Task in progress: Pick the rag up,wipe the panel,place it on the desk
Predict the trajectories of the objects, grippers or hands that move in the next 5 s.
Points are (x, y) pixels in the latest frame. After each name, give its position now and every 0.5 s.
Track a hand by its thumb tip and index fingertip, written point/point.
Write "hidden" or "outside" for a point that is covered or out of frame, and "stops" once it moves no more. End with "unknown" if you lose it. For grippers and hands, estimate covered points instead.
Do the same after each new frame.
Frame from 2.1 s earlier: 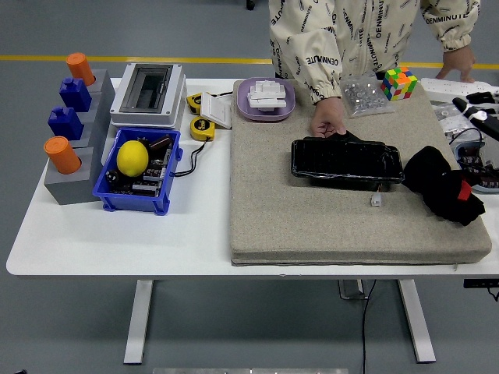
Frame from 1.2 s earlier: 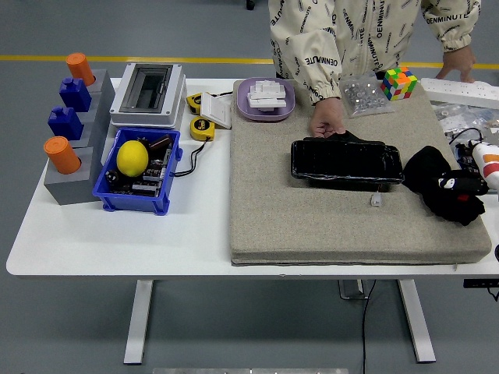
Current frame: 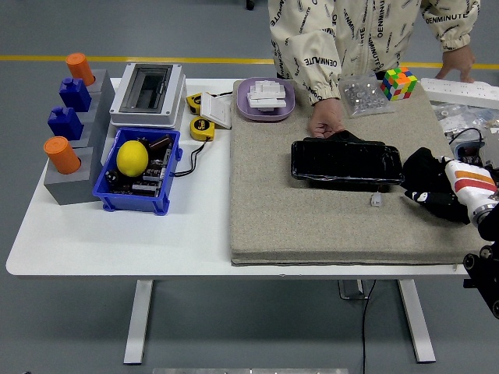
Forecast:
black rag: (439, 185) (438, 185) (438, 186) (438, 188) (440, 188) (447, 186) (453, 180) (449, 182) (445, 182) (451, 178) (450, 178)
robot hand: (405, 194)/(434, 161) (412, 185)/(433, 154) (422, 190)/(438, 164) (420, 194)/(439, 168) (425, 193)/(444, 169) (434, 190)/(451, 165) (444, 185)/(456, 158) (438, 189)/(448, 161) (424, 188)/(439, 160) (433, 171)/(445, 144) (431, 176)/(445, 145)
human hand on the right: (437, 78)/(465, 82) (437, 78)/(465, 82) (437, 78)/(465, 82) (437, 78)/(465, 82) (437, 78)/(465, 82) (437, 78)/(465, 82) (437, 78)/(465, 82) (436, 78)/(464, 82) (435, 78)/(463, 82) (437, 78)/(465, 82) (446, 69)/(462, 75)

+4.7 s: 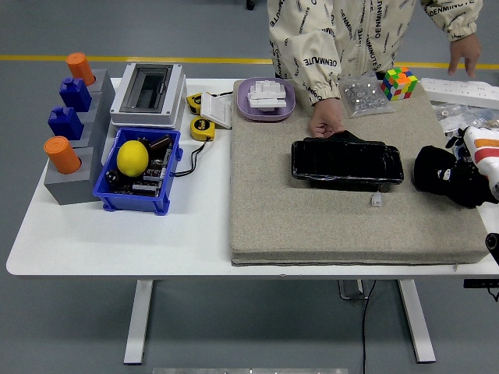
black rag: (451, 178) (450, 178) (448, 178) (448, 178) (448, 178) (445, 177) (446, 178) (448, 179) (450, 182) (452, 183) (456, 166)
robot hand: (434, 173)/(447, 146) (429, 179)/(443, 144) (427, 186)/(442, 147) (430, 191)/(444, 153) (428, 192)/(444, 153) (423, 190)/(441, 154) (425, 192)/(442, 157) (428, 193)/(446, 159) (432, 192)/(449, 160) (435, 190)/(451, 159) (439, 172)/(454, 142)
human hand on the right: (450, 74)/(471, 77) (443, 66)/(456, 74) (441, 62)/(452, 69) (441, 62)/(456, 67) (435, 62)/(455, 70) (433, 64)/(450, 69) (432, 61)/(447, 67) (435, 63)/(452, 69) (435, 71)/(464, 78) (431, 77)/(463, 82) (433, 78)/(461, 82)

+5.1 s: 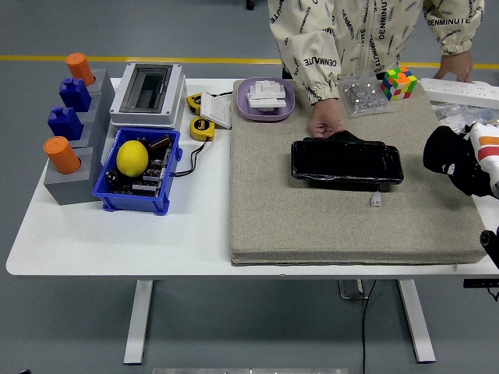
black rag: (457, 161) (431, 146) (405, 154) (372, 154) (337, 156) (314, 159) (305, 162) (322, 154) (381, 155) (420, 160) (392, 156)
robot hand: (441, 167)/(455, 137) (412, 152)/(431, 122) (386, 161)/(402, 132) (354, 163)/(367, 134) (320, 166)/(329, 135) (300, 173)/(304, 140) (290, 177)/(293, 143) (309, 165)/(312, 132) (363, 165)/(373, 132) (404, 168)/(415, 137) (378, 166)/(385, 133)

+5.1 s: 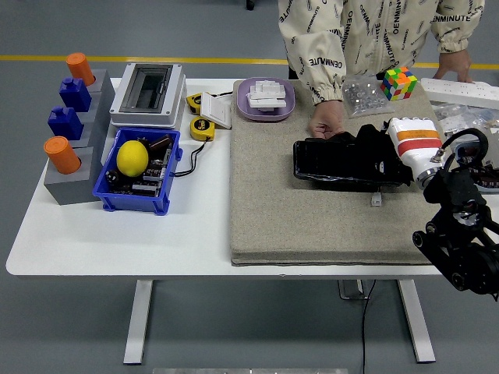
black rag: (386, 155) (339, 153) (294, 157) (284, 164) (291, 165) (321, 159) (356, 155) (403, 157) (434, 161) (423, 157) (407, 156)
robot hand: (373, 165)/(379, 132) (327, 166)/(329, 131) (283, 173)/(279, 139) (275, 180)/(270, 147) (281, 180)/(277, 146) (310, 173)/(308, 139) (345, 168)/(345, 134) (391, 169)/(394, 135) (422, 173)/(426, 139) (413, 171)/(415, 137) (400, 170)/(400, 136)

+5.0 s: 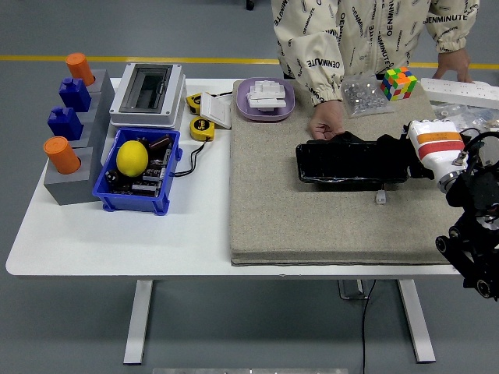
black rag: (407, 156) (385, 156) (351, 156) (317, 161) (280, 173) (275, 175) (291, 174) (318, 170) (345, 161) (382, 156) (420, 160)
glossy black panel: (352, 162) (351, 162) (349, 164) (350, 163) (351, 163) (352, 163) (356, 162) (365, 159) stops
robot hand: (400, 170)/(400, 136) (377, 171)/(375, 138) (343, 173)/(338, 140) (310, 177)/(303, 145) (277, 189)/(265, 158) (273, 190)/(259, 160) (287, 189)/(276, 157) (312, 186)/(304, 154) (337, 178)/(331, 145) (372, 172)/(368, 139) (409, 176)/(406, 143)

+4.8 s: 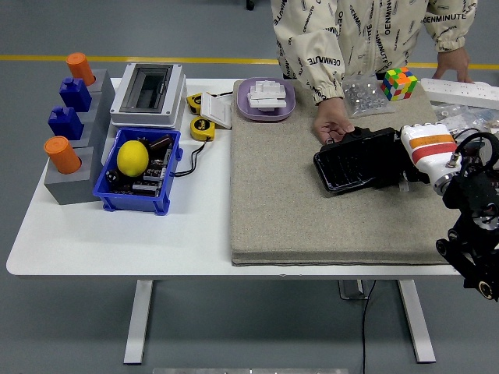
black rag: (409, 157) (437, 164) (451, 169) (476, 164) (465, 168) (457, 171) (458, 171) (453, 170) (445, 166) (437, 163) (431, 160)
glossy black panel: (370, 157) (364, 158) (357, 159) (354, 160) stops
robot hand: (397, 173)/(394, 140) (427, 179)/(425, 147) (442, 184)/(442, 152) (465, 179)/(473, 147) (448, 175)/(467, 146) (435, 173)/(462, 146) (437, 174)/(465, 147) (433, 168)/(464, 141) (431, 162)/(463, 136) (431, 159)/(457, 136) (437, 149)/(459, 127)
human hand on the right: (434, 79)/(462, 83) (434, 79)/(462, 83) (434, 79)/(462, 83) (435, 79)/(462, 83) (434, 79)/(462, 83) (437, 79)/(465, 83) (439, 79)/(464, 82) (437, 79)/(461, 82) (437, 78)/(461, 82) (441, 81)/(459, 93) (438, 94)/(452, 115)

